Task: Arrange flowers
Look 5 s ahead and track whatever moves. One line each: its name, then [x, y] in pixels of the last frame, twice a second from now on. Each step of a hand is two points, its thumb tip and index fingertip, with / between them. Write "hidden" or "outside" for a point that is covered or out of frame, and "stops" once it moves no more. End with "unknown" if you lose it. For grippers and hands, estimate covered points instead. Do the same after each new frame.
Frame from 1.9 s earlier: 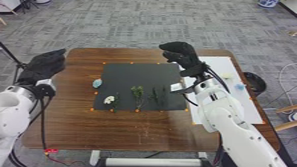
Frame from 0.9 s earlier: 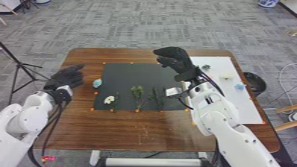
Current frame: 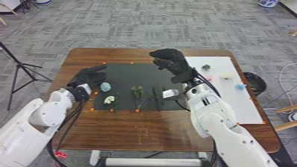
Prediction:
teal pompom flower: [105, 87] [110, 89] [110, 89] [110, 89] hidden hidden hidden hidden hidden [120, 90] [119, 90]
left robot hand: [92, 70]/[107, 66] [94, 68]/[112, 65] [68, 50]/[86, 49] [19, 45]/[42, 44] [27, 73]/[47, 71] [37, 85]/[55, 81] [42, 68]/[60, 65] [42, 68]/[60, 64] [41, 70]/[60, 67] [37, 72]/[56, 69] [15, 78]/[39, 74]
right robot hand: [154, 61]/[149, 53] [153, 61]/[149, 53] [148, 65]/[145, 58] [137, 73]/[133, 65] [114, 85]/[111, 79] [97, 95]/[95, 89] [93, 96]/[92, 88] [99, 97]/[97, 89] [101, 94]/[100, 86] [96, 89]/[99, 78] [111, 81]/[116, 71]

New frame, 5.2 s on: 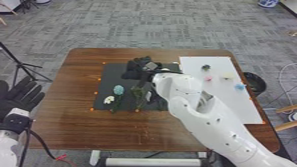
blue flower: [240, 87] [240, 87] hidden hidden hidden hidden [241, 86] hidden [227, 79] [201, 78] [157, 76]
left robot hand: [2, 81]/[29, 77] [11, 76]/[34, 70] [19, 68]/[41, 63] [17, 71]/[39, 64] [21, 74]/[43, 68] [24, 75]/[46, 69] [24, 75]/[45, 69] [25, 76]/[46, 70] [29, 77]/[51, 71] [33, 76]/[55, 71] [37, 74]/[58, 69]
right robot hand: [122, 77]/[128, 68] [169, 55]/[166, 51] [207, 69]/[214, 62] [222, 84]/[233, 76] [230, 90]/[235, 82] [237, 92]/[236, 87] [237, 93]/[236, 88] [235, 92]/[233, 87] [230, 89]/[229, 82] [203, 84]/[201, 77] [161, 79]/[158, 72]

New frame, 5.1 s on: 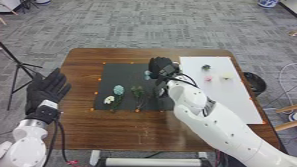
blue flower: [148, 75] [139, 82] [138, 84] hidden [140, 84] stops
pink flower: [208, 79] [208, 79] [208, 79] [208, 79] hidden hidden [208, 79] hidden hidden hidden [152, 76]
left robot hand: [38, 73]/[59, 69] [41, 72]/[62, 67] [42, 72]/[62, 67] [41, 74]/[61, 69] [37, 76]/[57, 70] [32, 77]/[53, 71] [31, 78]/[52, 72] [36, 77]/[57, 71] [37, 76]/[58, 70] stops
right robot hand: [152, 78]/[149, 71] [141, 85]/[139, 78] [140, 87]/[138, 79] [138, 85]/[137, 75] [158, 73]/[159, 61] [188, 70]/[189, 59] [208, 77]/[209, 68] [207, 84]/[207, 77] [204, 87]/[201, 81] [183, 81]/[179, 75] [153, 78]/[151, 72]

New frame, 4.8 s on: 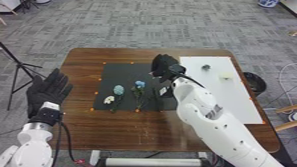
pink flower: [153, 74] [150, 80] [148, 86] [146, 91] stops
large cream-white flower: [226, 76] [226, 76] [226, 76] [226, 76] [226, 76] hidden [226, 76] hidden hidden [196, 69] [156, 76]
left robot hand: [38, 75]/[58, 69] [37, 75]/[57, 68] [37, 74]/[57, 68] [37, 74]/[57, 67] [35, 76]/[56, 68] [32, 79]/[52, 71] [32, 81]/[53, 73] [32, 80]/[54, 72] [33, 82]/[54, 74] [32, 83]/[53, 75] [35, 82]/[56, 74]
right robot hand: [155, 76]/[152, 70] [152, 81]/[149, 75] [149, 87]/[146, 81] [146, 90]/[144, 84] [155, 82]/[155, 73] [198, 64]/[202, 53] [224, 70]/[223, 65] [223, 81]/[220, 77] [224, 84]/[223, 79] [199, 73]/[196, 66] [160, 79]/[155, 72]

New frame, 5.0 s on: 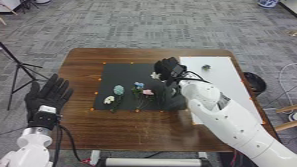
large cream-white flower: [156, 76] [157, 81] [159, 84] stops
left robot hand: [35, 82]/[56, 74] [32, 83]/[53, 75] [29, 84]/[50, 76] [29, 84]/[50, 76] [30, 83]/[51, 75] [33, 81]/[52, 73] [33, 82]/[53, 74] stops
right robot hand: [160, 79]/[155, 72] [161, 83]/[155, 76] [161, 86]/[155, 77] [180, 69]/[177, 57] [206, 63]/[207, 49] [203, 68]/[206, 56] [203, 74]/[200, 70] [203, 76]/[200, 71] [201, 70]/[198, 66] [208, 82]/[205, 77] [205, 83]/[202, 78]

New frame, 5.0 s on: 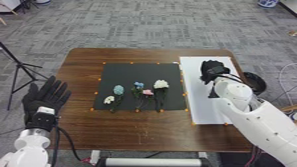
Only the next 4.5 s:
left robot hand: [33, 83]/[53, 76] [34, 84]/[54, 77] [34, 85]/[54, 78] [33, 87]/[53, 80] [32, 88]/[51, 81] [32, 85]/[47, 78] [26, 82]/[42, 73] [22, 79]/[38, 69] [21, 77]/[38, 68] [21, 76]/[39, 67]
right robot hand: [205, 83]/[202, 78] [191, 88]/[188, 82] [178, 93]/[175, 86] [171, 95]/[169, 88] [173, 87]/[173, 78] [192, 61]/[192, 52] [197, 61]/[207, 42] [199, 61]/[213, 39] [199, 61]/[212, 40] [197, 62]/[209, 41]

